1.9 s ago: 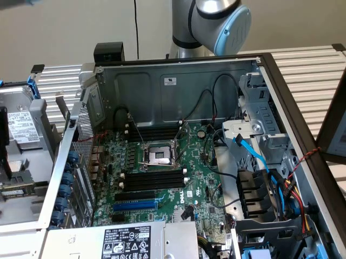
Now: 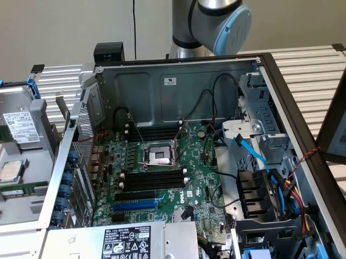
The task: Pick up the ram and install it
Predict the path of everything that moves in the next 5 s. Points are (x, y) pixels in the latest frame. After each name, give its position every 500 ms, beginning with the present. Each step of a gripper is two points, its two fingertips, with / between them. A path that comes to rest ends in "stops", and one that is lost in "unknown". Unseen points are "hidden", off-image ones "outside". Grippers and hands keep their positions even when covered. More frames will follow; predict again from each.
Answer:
green RAM stick: (2, 134) (1, 123) (1, 114) (1, 111) (1, 110) (3, 110) (6, 109) (14, 108) (24, 107) (37, 106) (49, 106)
black two-finger gripper: outside outside outside outside outside outside (8, 110)/(9, 107) (18, 109)/(20, 106) (32, 107)/(34, 105) (46, 106)/(48, 103) (59, 105)/(61, 102)

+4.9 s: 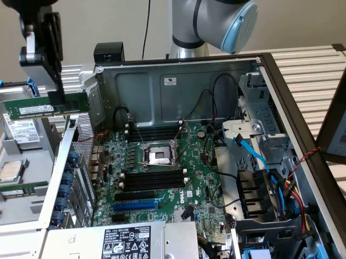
green RAM stick: (47, 106) (59, 105) (71, 104) (83, 103) (95, 102) (107, 101) (120, 100) (134, 100) (137, 98) (140, 97) (143, 96)
black two-finger gripper: (57, 105)/(58, 103) (70, 104)/(71, 101) (82, 103)/(83, 100) (94, 102)/(95, 99) (106, 101)/(107, 98) (119, 100)/(119, 97) (132, 99)/(132, 97) (145, 99)/(146, 96) (148, 97)/(149, 95) (151, 96)/(152, 93) (155, 95)/(155, 92)

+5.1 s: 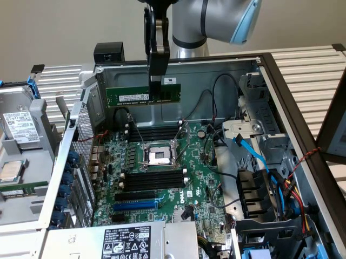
green RAM stick: (143, 96) (144, 98) (144, 101) (144, 104) (145, 107) (145, 112) (145, 116) (145, 121) (146, 126) (146, 130) (146, 134)
black two-finger gripper: (155, 94)/(155, 92) (155, 97)/(155, 95) (155, 100)/(155, 97) (156, 103)/(156, 100) (156, 107)/(156, 104) (156, 111)/(156, 108) (156, 116)/(156, 113) (156, 121)/(156, 118) (156, 125)/(156, 123) (156, 129)/(156, 127) (157, 133)/(157, 131)

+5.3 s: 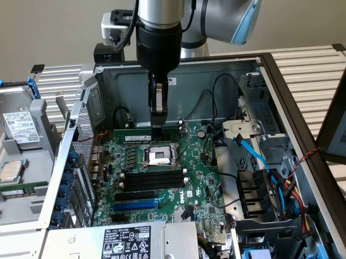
green RAM stick: (146, 136) (147, 140) (148, 147) (149, 155) (151, 159) (152, 163) (154, 165) (154, 166) (154, 168) stops
black two-finger gripper: (157, 135)/(157, 133) (157, 140)/(157, 137) (157, 147)/(157, 144) (158, 156)/(158, 154) (160, 160)/(160, 158) (162, 164)/(162, 161) (163, 165)/(163, 162) (164, 166)/(164, 164) (163, 168)/(163, 166) stops

